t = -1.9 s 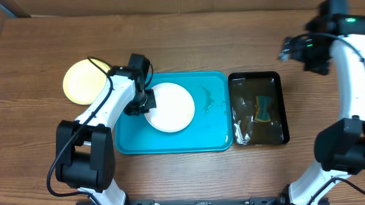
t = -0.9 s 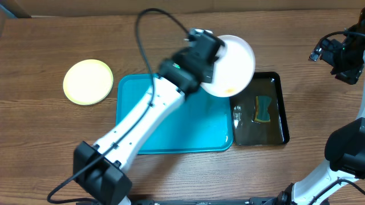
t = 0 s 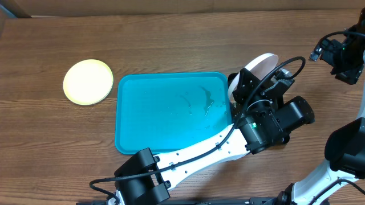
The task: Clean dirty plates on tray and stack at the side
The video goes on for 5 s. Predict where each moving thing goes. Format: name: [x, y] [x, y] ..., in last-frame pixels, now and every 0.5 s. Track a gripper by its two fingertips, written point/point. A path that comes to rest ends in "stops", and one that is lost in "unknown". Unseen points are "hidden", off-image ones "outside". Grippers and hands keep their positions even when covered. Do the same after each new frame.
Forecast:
white plate: [253, 79] [202, 73] [151, 67] [104, 67] [83, 76] [87, 81] stops
robot's left gripper: [243, 70]/[243, 70] [229, 75]/[229, 75] [158, 63]/[159, 63] [72, 85]/[72, 84] [55, 94]/[64, 80] [81, 83]/[98, 65] [91, 80]/[110, 63] stops
robot's right gripper: [310, 60]/[335, 77] [310, 60]/[335, 77] [310, 60]/[335, 77] [310, 60]/[336, 77] [310, 60]/[336, 77] [310, 60]/[336, 77] [310, 60]/[336, 77] [305, 57]/[332, 73] [276, 78]/[315, 74] [324, 159]/outside [324, 139]/outside

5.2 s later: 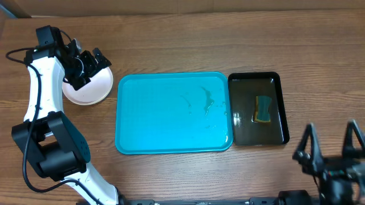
robot's left gripper: [91, 80]/[110, 63] [91, 80]/[110, 63] [91, 80]/[110, 63] [91, 80]/[110, 63] [91, 80]/[110, 63] [91, 80]/[110, 63] [92, 66]/[114, 52] [81, 55]/[112, 46] [94, 100]/[124, 94] [111, 126]/[139, 127] [91, 110]/[127, 119]
robot's right gripper: [308, 122]/[347, 119] [276, 110]/[307, 107] [267, 115]/[296, 114] stops

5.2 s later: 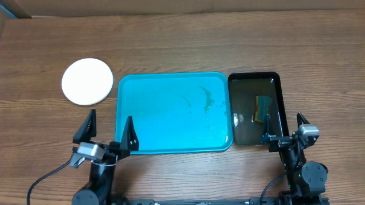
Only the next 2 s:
robot's left gripper: [95, 109]/[128, 115] [105, 121]/[133, 119] stops

